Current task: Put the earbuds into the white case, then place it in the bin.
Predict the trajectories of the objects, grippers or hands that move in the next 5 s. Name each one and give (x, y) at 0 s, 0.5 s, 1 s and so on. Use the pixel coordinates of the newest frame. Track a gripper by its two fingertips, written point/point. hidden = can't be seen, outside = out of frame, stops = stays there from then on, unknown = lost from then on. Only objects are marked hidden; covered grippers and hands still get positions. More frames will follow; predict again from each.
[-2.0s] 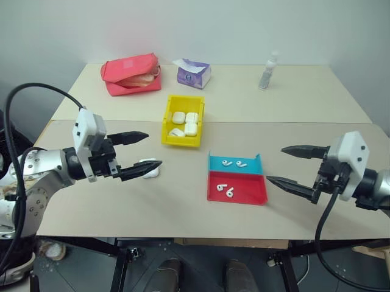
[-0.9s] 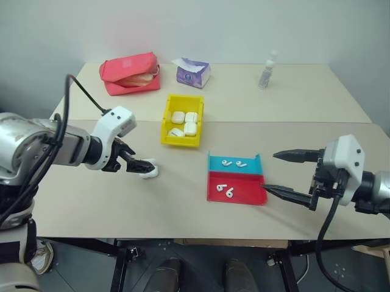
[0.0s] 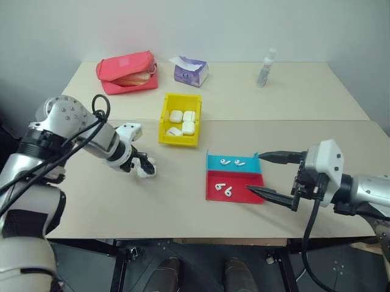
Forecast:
white earbud case: (148, 168) (148, 168) (149, 167) (140, 154) (145, 127) (183, 117) (194, 127) (193, 133) (189, 133) stops
left gripper: (144, 161)/(153, 172) (140, 170)/(158, 170) (139, 170)/(162, 170) (132, 157)/(152, 160) (138, 127)/(159, 138) (182, 111)/(195, 138) (193, 117)/(205, 148) (192, 124)/(203, 155) (188, 125)/(200, 155) stops
right gripper: (258, 156)/(246, 186) (255, 153)/(243, 182) (254, 153)/(241, 182) (254, 154)/(241, 183) (258, 149)/(245, 178) (264, 141)/(250, 172) (239, 167)/(238, 186) (229, 170)/(226, 187) (222, 177)/(219, 188) (219, 180)/(218, 188) (217, 182)/(218, 188)

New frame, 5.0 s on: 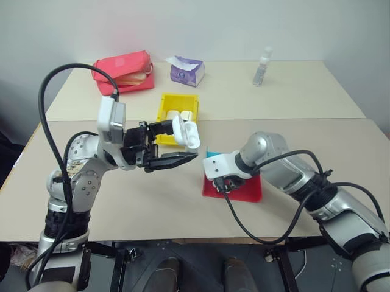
white earbud case: (187, 133) (187, 132) (188, 127) (203, 128) (205, 128) (209, 128) (210, 129) (209, 130) (209, 116) (204, 117) (199, 117)
white earbud: (216, 184) (217, 186) (219, 169) (249, 105) (227, 100) (218, 103) (214, 113) (214, 122) (213, 109) (208, 110) (202, 110)
left gripper: (186, 125)/(198, 155) (186, 123)/(198, 153) (186, 119)/(200, 149) (202, 120)/(212, 151) (204, 120)/(214, 149) (208, 121)/(218, 150) (209, 122)/(218, 150) (209, 122)/(218, 151) (208, 110)/(219, 138) (203, 110)/(214, 138) (198, 109)/(210, 139)
right gripper: (217, 182)/(218, 188) (217, 183)/(218, 189) (218, 164)/(216, 172) (248, 101)/(243, 108) (228, 97)/(221, 103) (219, 99)/(211, 106) (214, 107)/(208, 116) (219, 106)/(211, 125) (228, 99)/(214, 132) (231, 118)/(221, 143) (234, 137)/(228, 154)

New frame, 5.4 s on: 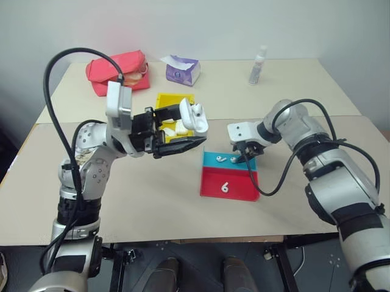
white earbud case: (194, 117) (193, 118) (192, 118) (191, 119) (195, 120) (203, 114) (210, 113) (213, 114) (214, 117) (216, 118) (217, 118)
white earbud: (197, 110) (195, 111) (194, 110) (194, 111) (198, 112) (206, 107) (213, 106) (216, 106) (217, 109) (218, 110) (221, 111)
white earbud: (235, 160) (232, 160) (232, 160) (231, 160) (235, 138) (245, 87) (232, 96) (223, 107) (222, 111) (222, 116) (224, 122)
left gripper: (193, 109)/(207, 139) (191, 111)/(205, 139) (191, 111)/(204, 139) (190, 112)/(204, 140) (194, 112)/(207, 141) (202, 108)/(215, 134) (209, 107)/(220, 133) (212, 108)/(223, 134) (214, 110)/(225, 138) stops
right gripper: (236, 153)/(234, 162) (233, 153)/(233, 165) (232, 153)/(232, 165) (230, 156)/(230, 163) (235, 133)/(233, 141) (248, 81)/(242, 86) (235, 89)/(229, 96) (225, 101)/(219, 108) (224, 106)/(218, 114) (224, 111)/(218, 121) (225, 114)/(218, 128)

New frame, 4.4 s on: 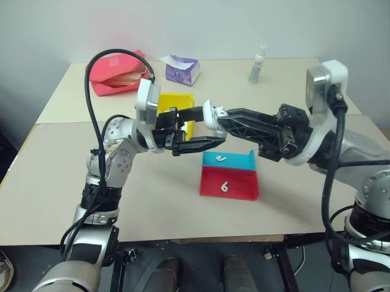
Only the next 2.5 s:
white earbud case: (216, 118) (215, 116) (225, 130) (233, 141) (222, 123) (181, 91)
white earbud: (218, 111) (219, 108) (228, 123) hidden hidden hidden
white earbud: (222, 116) (222, 119) (231, 133) (238, 144) hidden hidden
left gripper: (215, 112)/(226, 140) (214, 109)/(225, 137) (224, 122)/(233, 149) (233, 131)/(240, 156) (219, 116)/(230, 137) (172, 94)/(192, 96)
right gripper: (224, 111)/(218, 119) (227, 113)/(219, 129) (218, 115)/(213, 124) (210, 131)/(207, 134) (235, 125)/(233, 128) (238, 128)/(236, 131)

